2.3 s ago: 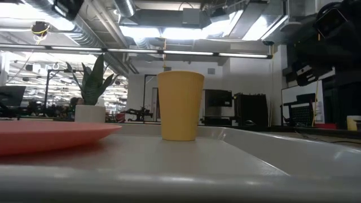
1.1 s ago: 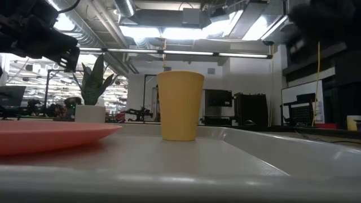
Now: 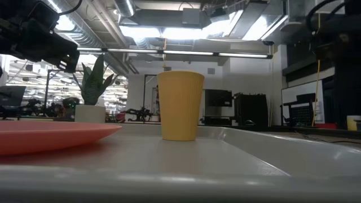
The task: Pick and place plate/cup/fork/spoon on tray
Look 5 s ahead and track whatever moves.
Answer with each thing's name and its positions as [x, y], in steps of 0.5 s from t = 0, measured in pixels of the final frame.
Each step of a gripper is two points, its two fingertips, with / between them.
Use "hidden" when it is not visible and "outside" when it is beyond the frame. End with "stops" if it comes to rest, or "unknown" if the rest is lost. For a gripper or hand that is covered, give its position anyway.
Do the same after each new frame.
robot's right gripper: [330, 99]/[332, 101] [334, 108]/[336, 110] [321, 104]/[326, 108] [300, 89]/[308, 98] [281, 71]/[289, 84] [296, 66]/[305, 84] outside/[315, 21] outside outside [345, 131]/[351, 129] [349, 150]/[354, 147]

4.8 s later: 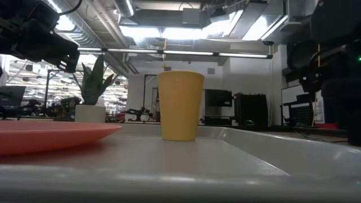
metal spoon: hidden hidden hidden [325, 129] [301, 106] [262, 77] [223, 48] [237, 89] [225, 119] [206, 150] [203, 150]
robot's right gripper: [346, 146]/[352, 143] [353, 151]/[357, 148] [360, 151]/[360, 150] [342, 132]/[342, 132] [315, 96]/[315, 96] [282, 68]/[282, 68] [211, 55]/[211, 55] [210, 101]/[210, 101] [207, 117]/[209, 118] [202, 115]/[209, 118] [209, 119]/[217, 122]

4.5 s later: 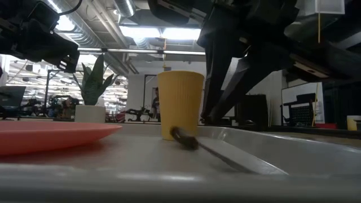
metal spoon: [206, 150] [203, 150] [199, 149] [199, 149] [199, 149] [200, 149] [203, 150] [207, 151] [212, 150] stops
robot's right gripper: [202, 115]/[209, 118] [209, 119]/[217, 122] [184, 150]/[192, 154] [148, 125]/[153, 127] [152, 127]/[156, 129] [143, 127]/[148, 129] [152, 139]/[157, 141] [157, 138]/[162, 140] [164, 138]/[168, 140] [156, 87]/[161, 89] [327, 75]/[334, 76]

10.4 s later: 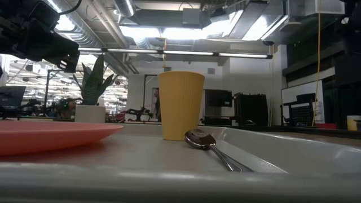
fork with peach handle: hidden hidden [330, 61] [265, 61] [182, 73] [188, 114] [174, 106] [170, 104] [177, 119] [173, 133] [166, 145]
robot's right gripper: outside outside outside [269, 45]/[280, 51] [147, 100]/[156, 106] [165, 123]/[179, 130] [159, 121]/[173, 128] [152, 118]/[166, 125] [158, 124]/[172, 131] [157, 127]/[171, 135] [155, 126]/[175, 136]

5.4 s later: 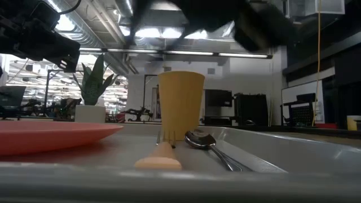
robot's right gripper: [134, 71]/[154, 84] outside outside outside [283, 54]/[274, 60] [312, 79]/[301, 84] [307, 69]/[298, 73] [310, 37]/[300, 41] [295, 42]/[288, 46] [294, 45]/[287, 49] [294, 45]/[287, 49]

